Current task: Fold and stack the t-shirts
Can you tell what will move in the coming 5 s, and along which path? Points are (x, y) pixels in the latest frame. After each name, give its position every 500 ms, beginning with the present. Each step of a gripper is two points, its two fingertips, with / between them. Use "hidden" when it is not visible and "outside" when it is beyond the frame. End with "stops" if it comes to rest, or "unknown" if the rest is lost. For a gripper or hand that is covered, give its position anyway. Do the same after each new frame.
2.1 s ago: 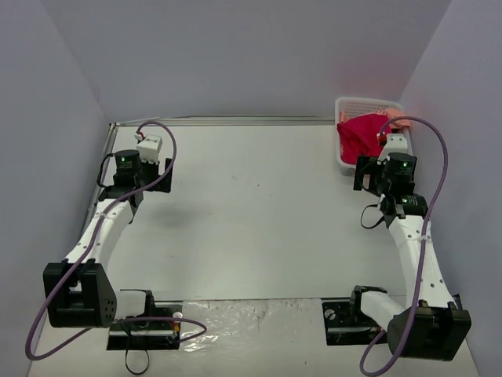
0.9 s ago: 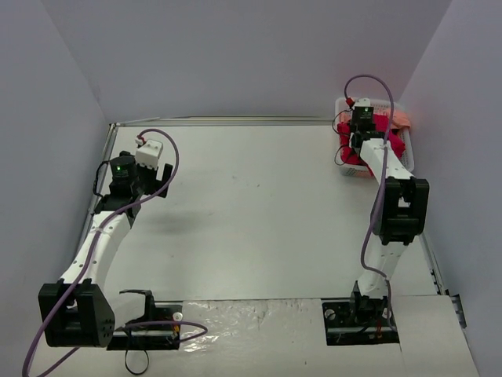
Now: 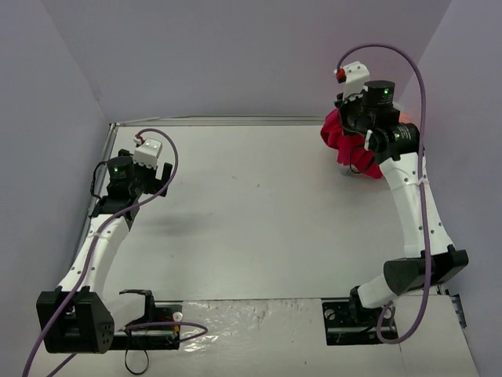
red t-shirt: (355, 145) (317, 178) (288, 210) (288, 210) (288, 210) (288, 209) (286, 208) (269, 202) (234, 200) stops
left gripper: (169, 164)/(150, 162) (166, 163)/(147, 160) (189, 181)/(169, 164) (239, 220)/(223, 179) (272, 245)/(266, 202) (281, 246)/(279, 221) (269, 225)/(269, 221) (224, 177)/(221, 174) (177, 177)/(174, 176) (174, 182)/(171, 180) (168, 182)/(165, 180)
right gripper: (342, 120)/(346, 119) (304, 152)/(311, 148) (303, 188)/(312, 172) (323, 208)/(308, 181) (334, 210)/(321, 181) (335, 210)/(322, 181) (334, 211)/(322, 182) (334, 211)/(321, 182) (327, 209)/(314, 181) (312, 196)/(298, 176) (315, 186)/(311, 181)

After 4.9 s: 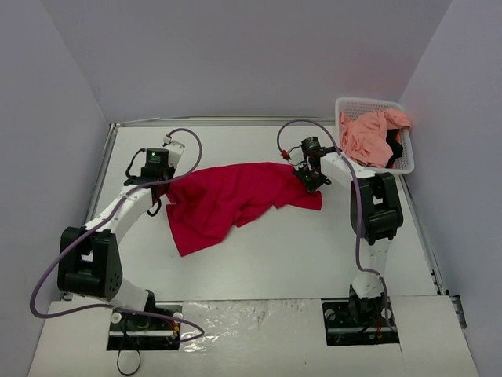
red t-shirt: (234, 200) (229, 202) (236, 207) (239, 210) (239, 210) (239, 210) (240, 210) (244, 205) (262, 187) (264, 205) (243, 221)
left gripper: (172, 182)/(169, 181) (155, 180)/(152, 178) (164, 179)/(151, 168) (181, 193)/(152, 163) (197, 240)/(186, 203) (205, 251)/(195, 217) (201, 248)/(197, 235) (193, 229)/(190, 225) (163, 167)/(159, 164) (141, 175)/(138, 171) (163, 164)/(159, 161)
right gripper: (311, 189)/(306, 185) (332, 171)/(329, 167) (332, 180)/(328, 176) (328, 185)/(325, 180) (325, 185)/(322, 180) (325, 186)/(322, 181) (325, 187)/(322, 182) (328, 180)/(325, 175) (351, 151)/(349, 146) (379, 177)/(377, 172) (342, 137)/(338, 129)

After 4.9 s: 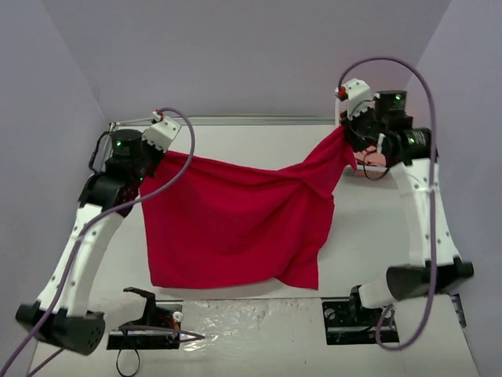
left gripper: (161, 163)/(157, 159) (174, 173)/(171, 171) (173, 183)/(169, 181) (172, 191)/(168, 188) (172, 192)/(169, 190) (174, 203)/(169, 198) (184, 209)/(177, 201) (188, 210)/(181, 201) stops
right gripper: (347, 131)/(344, 126) (314, 170)/(298, 144) (302, 191)/(285, 167) (293, 208)/(274, 186) (296, 202)/(280, 184) (297, 195)/(280, 176) (294, 196)/(276, 176) (292, 198)/(275, 178) (295, 198)/(280, 181) (297, 189)/(291, 182) (284, 151)/(280, 148)

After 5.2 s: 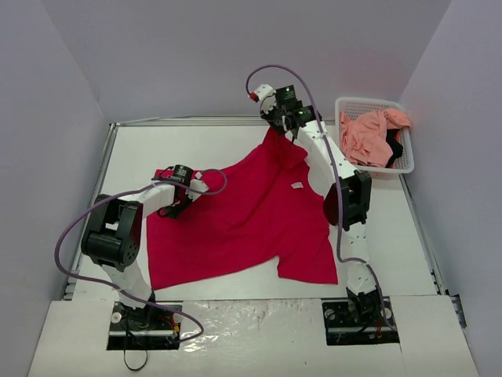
left gripper: (188, 206)/(184, 201) (189, 207)/(184, 202) (190, 207)/(185, 203) (190, 207)/(185, 203) (190, 207)/(185, 203) (190, 207)/(185, 203) (190, 207)/(185, 203) (190, 207)/(185, 203) (190, 207)/(185, 203) (188, 206)/(183, 202) (166, 193)/(162, 191)
right gripper: (275, 130)/(272, 127) (278, 180)/(259, 164) (287, 169)/(269, 153) (285, 173)/(270, 160) (285, 172)/(279, 167) (291, 163)/(286, 159) (290, 150)/(284, 146) (285, 134)/(280, 132) (297, 130)/(288, 122) (313, 134)/(298, 115) (302, 156)/(286, 138)

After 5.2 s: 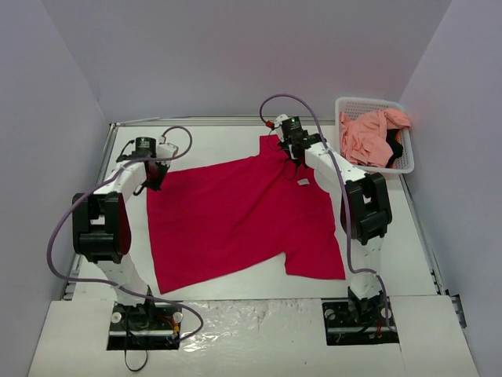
red t-shirt: (249, 215) (248, 214) (250, 211) (254, 211) (255, 211) (255, 211) (255, 211) (253, 208) (251, 204) (250, 201) (249, 200)
left gripper: (159, 188)/(155, 187) (163, 186)/(158, 185) (162, 182)/(157, 180) (162, 173)/(158, 171) (164, 172)/(157, 170) (169, 182)/(158, 179) (174, 195)/(165, 190) (173, 188)/(166, 185) (173, 180)/(169, 177) (178, 171)/(173, 169) (181, 142)/(166, 139)
right gripper: (298, 163)/(282, 145) (294, 174)/(284, 164) (301, 178)/(295, 173) (309, 184)/(303, 179) (309, 171)/(297, 157) (305, 157)/(290, 137) (301, 166)/(294, 158) (304, 162)/(298, 157) (305, 158)/(300, 153) (303, 153)/(298, 148) (297, 143)/(286, 125)

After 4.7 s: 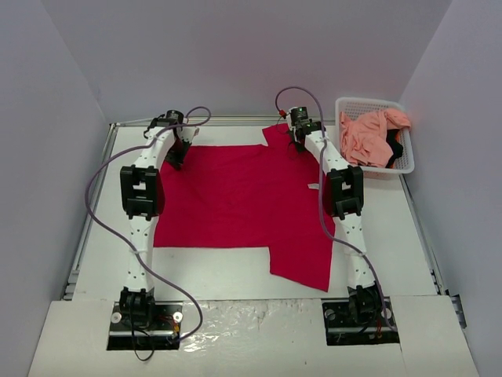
left gripper: (180, 168)/(175, 166) (182, 129)/(162, 126) (176, 217)/(151, 187) (175, 234)/(155, 203) (174, 250)/(161, 218) (168, 243)/(164, 236) (166, 246)/(163, 241) (166, 244)/(162, 239) (161, 232)/(157, 228) (155, 219)/(152, 215) (151, 211)/(148, 208)
right gripper: (302, 152)/(297, 147) (295, 139)/(280, 115) (320, 212)/(301, 186) (330, 220)/(313, 199) (339, 225)/(326, 211) (342, 225)/(328, 211) (341, 222)/(328, 210) (337, 210)/(323, 183) (325, 226)/(306, 204) (313, 244)/(288, 230) (308, 247)/(282, 234)

